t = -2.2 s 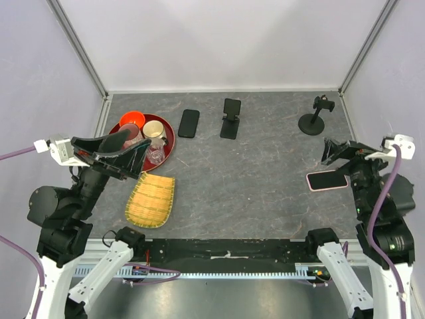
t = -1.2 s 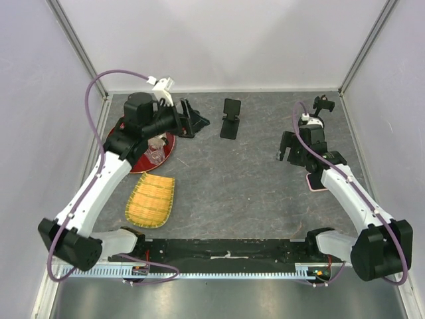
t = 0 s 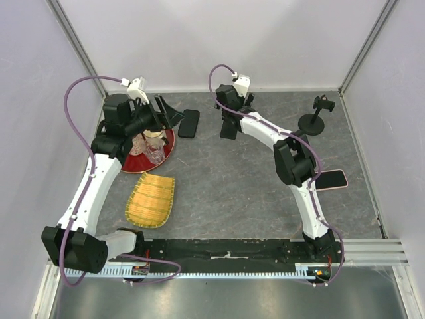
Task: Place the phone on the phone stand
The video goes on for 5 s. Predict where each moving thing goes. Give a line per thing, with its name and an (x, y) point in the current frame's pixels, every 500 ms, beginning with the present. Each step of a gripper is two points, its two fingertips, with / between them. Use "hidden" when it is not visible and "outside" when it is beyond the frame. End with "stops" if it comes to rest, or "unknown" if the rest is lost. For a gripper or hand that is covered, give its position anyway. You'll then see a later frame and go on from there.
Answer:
black folding phone stand: (230, 119) (231, 123) (227, 140) (221, 158) (219, 161) stops
robot's left gripper: (171, 117)/(184, 115) (172, 115)/(184, 113) (172, 115)/(184, 113) (172, 115)/(184, 113) (172, 115)/(184, 113) (174, 118)/(186, 115) (179, 123)/(195, 119) (179, 116)/(197, 115) (179, 130)/(197, 132) (179, 133)/(196, 135) (182, 136)/(194, 138)
robot's right gripper: (225, 101)/(244, 106) (227, 105)/(241, 107) (225, 125)/(240, 126) (210, 144)/(226, 145) (209, 145)/(230, 146) (214, 141)/(237, 140) (243, 153)/(267, 151) (265, 157)/(289, 156) (269, 158)/(294, 157) (266, 160)/(290, 158) (265, 160)/(290, 158)

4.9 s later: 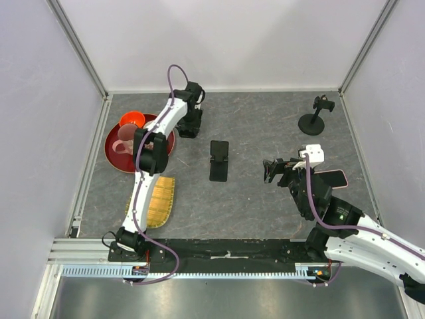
black phone: (190, 124) (187, 148) (189, 148) (189, 148) (188, 146) (186, 137) (189, 124) (195, 123) (198, 124) (221, 128) (250, 134)
robot's left gripper: (184, 134)/(194, 135) (178, 157)/(194, 159) (179, 151)/(196, 153) (181, 147)/(198, 149) (183, 147)/(197, 148) (172, 135)/(188, 134) (184, 128)/(196, 123) (191, 126)/(200, 121) (195, 127)/(203, 121) (202, 128)/(207, 122) (201, 123)/(206, 123)
robot's right gripper: (265, 160)/(289, 158) (263, 161)/(287, 159) (268, 160)/(292, 158) (265, 161)/(290, 159) (263, 162)/(287, 160) (251, 167)/(275, 162) (219, 169)/(240, 159) (196, 148)/(215, 143) (198, 136)/(207, 135) (207, 134)/(209, 134) (251, 142)/(252, 142)

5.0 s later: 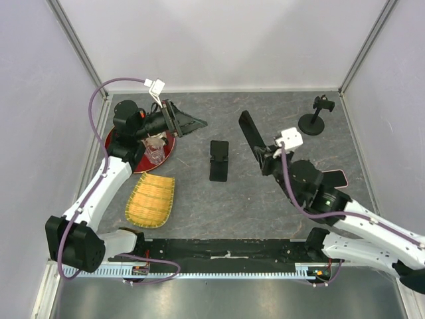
black phone: (252, 135) (236, 173) (229, 189) (230, 188) (230, 179) (227, 161) (222, 149) (220, 147) (220, 147) (219, 147) (221, 152)
robot's left gripper: (201, 121)/(206, 123) (218, 146)/(216, 161) (229, 175)/(219, 188) (230, 183)/(227, 189) (231, 180)/(231, 181) (225, 155)/(225, 156) (220, 148)/(220, 149) (219, 145)/(219, 146) (219, 145)/(219, 145) (216, 140)/(221, 148) (170, 121)/(182, 124)
robot's right gripper: (256, 147)/(258, 146) (244, 188)/(246, 187) (241, 196)/(241, 194) (240, 189)/(240, 187) (236, 187)/(243, 173) (246, 159)/(265, 155) (229, 143)/(244, 150) (227, 135)/(238, 145) (224, 132)/(234, 143) (225, 132)/(234, 143) (222, 142)/(240, 146)

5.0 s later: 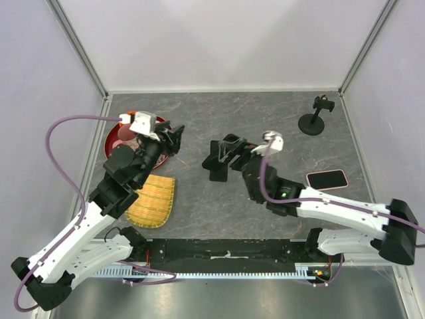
robot's left gripper: (171, 121)/(183, 125) (148, 124)/(162, 124) (149, 125)/(166, 125) (153, 125)/(170, 125) (154, 125)/(171, 125) (155, 124)/(171, 125) (155, 124)/(171, 125) (154, 124)/(170, 124) (157, 123)/(172, 124) (162, 124)/(177, 126) (166, 126)/(181, 128)
robot's right gripper: (223, 141)/(241, 146) (207, 141)/(228, 142) (210, 133)/(230, 133) (211, 135)/(230, 134) (212, 135)/(231, 134) (213, 136)/(232, 136) (211, 138)/(234, 137) (227, 126)/(252, 126) (316, 109)/(335, 123) (332, 98)/(334, 117) (328, 100)/(327, 108)

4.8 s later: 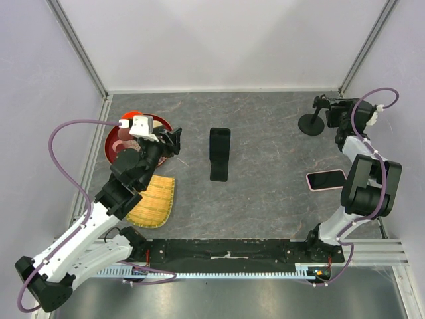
black round-base phone holder: (315, 116) (317, 114) (317, 114) (317, 114) (316, 114) (308, 122) (284, 147) (269, 159) stops
robot's right gripper: (328, 99)/(328, 111) (322, 108)/(322, 108) (322, 100)/(323, 118) (320, 98)/(318, 112) (318, 96)/(316, 103) (312, 101)/(311, 108) (280, 134)/(281, 141) (262, 146)/(263, 152) (263, 144)/(263, 151) (260, 146)/(269, 160) (295, 165)/(313, 177)

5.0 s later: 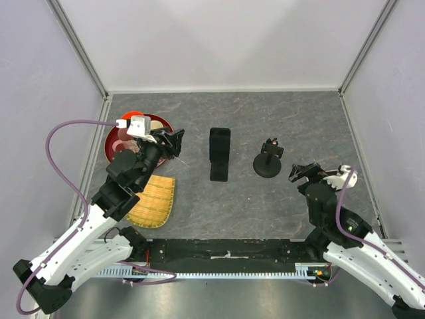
phone in pink case: (327, 180) (327, 180) (327, 180) (327, 180) (327, 180) (328, 181) (326, 175) stops
robot's right gripper: (295, 165)/(312, 178) (327, 149)/(346, 167) (326, 165)/(338, 184) (322, 168)/(331, 188) (319, 173)/(326, 193) (319, 177)/(325, 192) (326, 184)/(326, 184) (322, 163)/(333, 182) (317, 167)/(327, 186) (316, 168)/(324, 186) (313, 168)/(323, 183)

